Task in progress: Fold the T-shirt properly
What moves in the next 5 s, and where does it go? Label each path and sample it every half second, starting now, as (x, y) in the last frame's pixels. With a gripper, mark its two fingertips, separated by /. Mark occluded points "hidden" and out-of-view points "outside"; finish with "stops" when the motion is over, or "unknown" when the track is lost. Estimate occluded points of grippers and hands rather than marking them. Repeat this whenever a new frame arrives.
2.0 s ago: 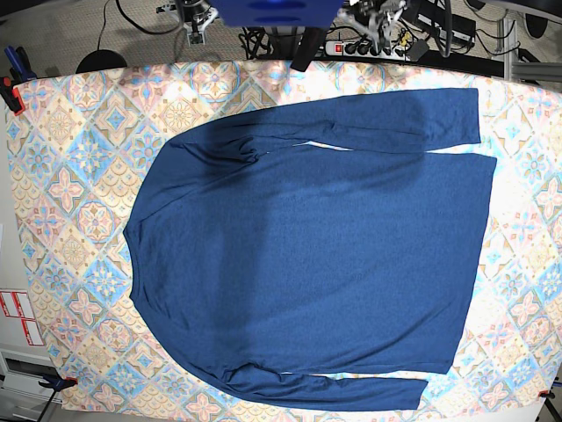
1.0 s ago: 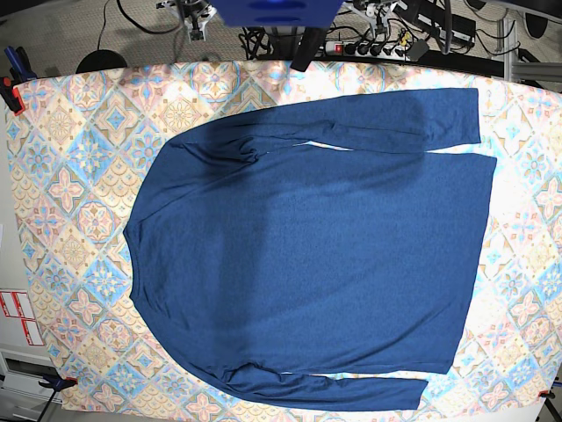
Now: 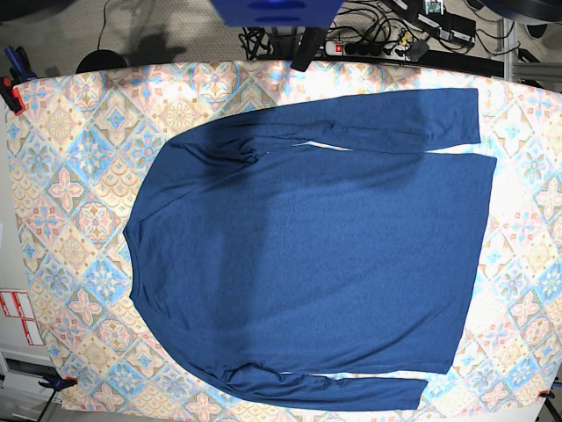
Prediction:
robot's left gripper: outside outside (401, 40)/(400, 40) (469, 75)/(456, 83) (469, 81)/(457, 90) (466, 86)/(456, 96) (453, 98)/(453, 99) (454, 95)/(453, 96) (454, 92)/(453, 92) (454, 92)/(453, 92) (458, 104)/(458, 104)
robot's right gripper: outside outside (109, 48)/(109, 48) (147, 84)/(146, 84) (153, 91)/(153, 92) (155, 96)/(155, 96) (170, 105)/(164, 105) (192, 145)/(176, 145) (175, 139)/(160, 135) (194, 148)/(179, 145) (182, 145)/(181, 145)

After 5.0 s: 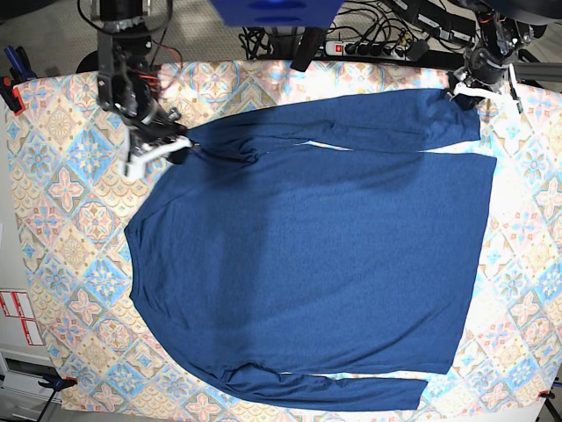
blue long-sleeved T-shirt: (314, 250) (292, 230) (286, 255) (286, 257) (286, 258) (286, 258) (286, 258) (286, 256) (287, 249) (288, 241) (288, 236)
robot's left gripper: (458, 104)/(458, 104) (460, 105)/(459, 106) (470, 195)/(469, 196) (456, 189)/(455, 189) (462, 151)/(451, 158) (453, 140)/(443, 148) (446, 160)/(437, 169) (433, 163)/(432, 163) (450, 111)/(449, 112) (466, 102)/(465, 102) (456, 116)/(441, 123)
robot's right gripper: (182, 145)/(181, 145) (153, 124)/(152, 123) (163, 177)/(162, 177) (163, 184)/(162, 184) (162, 184)/(162, 183) (163, 183)/(162, 183) (164, 184)/(163, 184) (163, 184)/(162, 184) (159, 152)/(158, 152) (137, 132)/(136, 131) (136, 145)/(135, 145)

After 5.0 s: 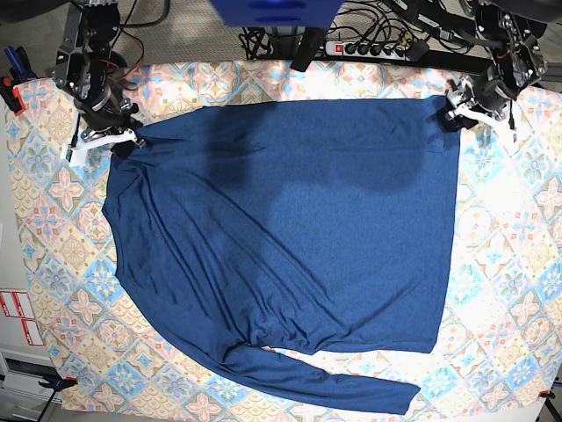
blue long-sleeved T-shirt: (288, 236) (288, 236) (288, 236) (290, 237) (287, 265) (288, 275) stops
robot's left gripper: (456, 116)/(441, 123) (451, 115)/(431, 126) (425, 128)/(424, 128) (445, 145)/(444, 145) (440, 205)/(439, 205) (448, 222)/(447, 222) (448, 205)/(436, 215) (449, 179)/(436, 187) (444, 175)/(432, 184) (445, 168)/(434, 178) (428, 192)/(426, 194)
robot's right gripper: (136, 145)/(135, 145) (137, 145)/(136, 144) (137, 145)/(136, 145) (137, 159)/(136, 159) (136, 201)/(135, 201) (150, 230)/(150, 230) (149, 224)/(140, 216) (134, 200)/(125, 191) stops

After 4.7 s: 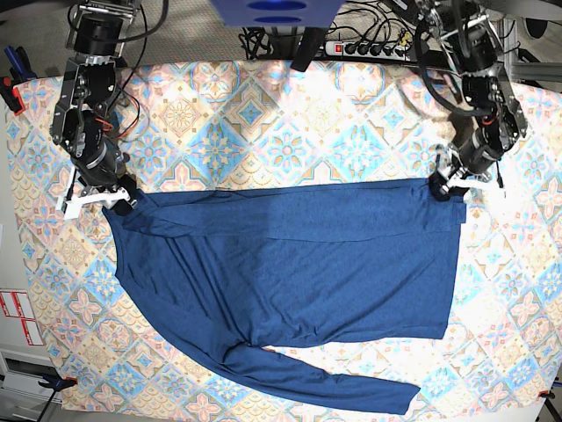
blue long-sleeved T-shirt: (288, 275) (288, 275) (288, 275) (288, 274) (290, 265) (292, 231) (292, 209) (292, 196) (292, 191) stops
robot's left gripper: (440, 180)/(430, 190) (425, 191)/(424, 192) (426, 190)/(425, 191) (426, 190)/(425, 191) (440, 170)/(439, 170) (449, 136)/(448, 137) (469, 103)/(468, 103) (461, 100)/(453, 104) (496, 97)/(484, 107) (504, 195)/(489, 204) (494, 251)/(480, 263)
robot's right gripper: (135, 204)/(126, 195) (134, 202)/(124, 193) (130, 194)/(120, 179) (135, 207)/(126, 192) (131, 184)/(130, 183) (128, 146)/(127, 144) (121, 111)/(120, 110) (124, 104)/(120, 101) (103, 104)/(94, 95) (112, 178)/(101, 170) (133, 201)/(120, 194)

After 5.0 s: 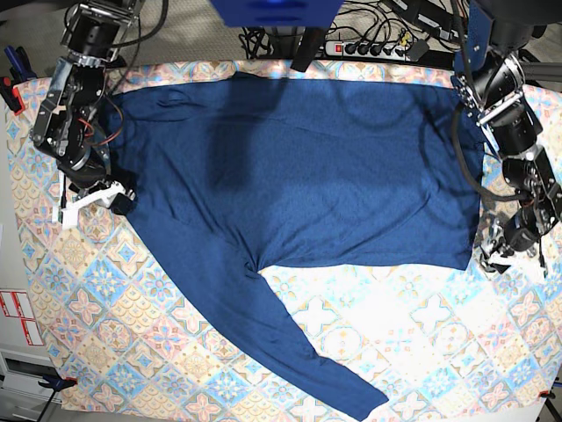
blue long-sleeved T-shirt: (292, 191) (292, 191) (292, 191) (292, 191) (291, 189) (290, 187) (287, 186) (285, 185) (286, 179) (283, 171) (280, 168)
robot's left gripper: (494, 251)/(480, 263) (473, 237)/(459, 248) (480, 228)/(464, 239) (471, 227)/(456, 238) (446, 227)/(445, 227) (458, 219)/(457, 219) (465, 208)/(464, 208) (465, 203)/(464, 204) (466, 200)/(465, 200) (471, 180)/(470, 180) (494, 175)/(493, 176)
robot's right gripper: (133, 201)/(120, 194) (135, 195)/(122, 189) (135, 194)/(122, 188) (134, 201)/(120, 195) (133, 202)/(120, 196) (154, 221)/(138, 221) (158, 221)/(136, 225) (162, 223)/(148, 227) (148, 206)/(147, 206) (151, 187)/(150, 188) (135, 165)/(134, 166)

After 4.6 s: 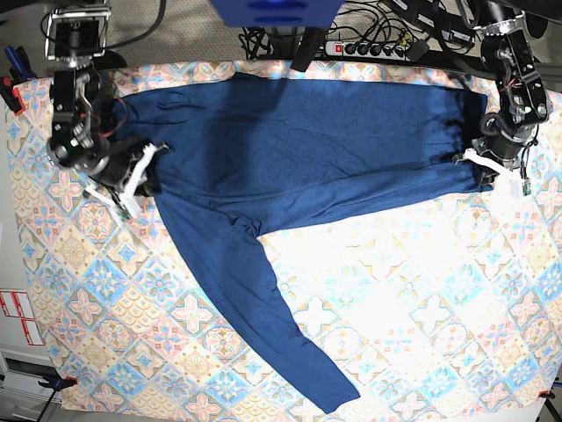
blue long-sleeved T-shirt: (282, 170) (280, 168) (278, 167) (277, 165) (277, 165) (277, 165) (277, 165) (280, 162) (287, 155) (288, 149) (288, 147)
robot's left gripper: (474, 178)/(472, 178) (494, 173)/(492, 173) (467, 146)/(465, 147) (472, 133)/(467, 134) (488, 150)/(477, 155) (488, 147)/(480, 155) (484, 145)/(476, 153) stops
robot's right gripper: (153, 181)/(151, 182) (135, 164)/(133, 164) (137, 147)/(135, 147) (139, 136)/(132, 139) (154, 194)/(146, 198) (201, 234)/(186, 240) (204, 231)/(189, 236) (216, 227)/(214, 228) (246, 195)/(246, 195) (285, 115)/(284, 116) (276, 108)/(270, 120)

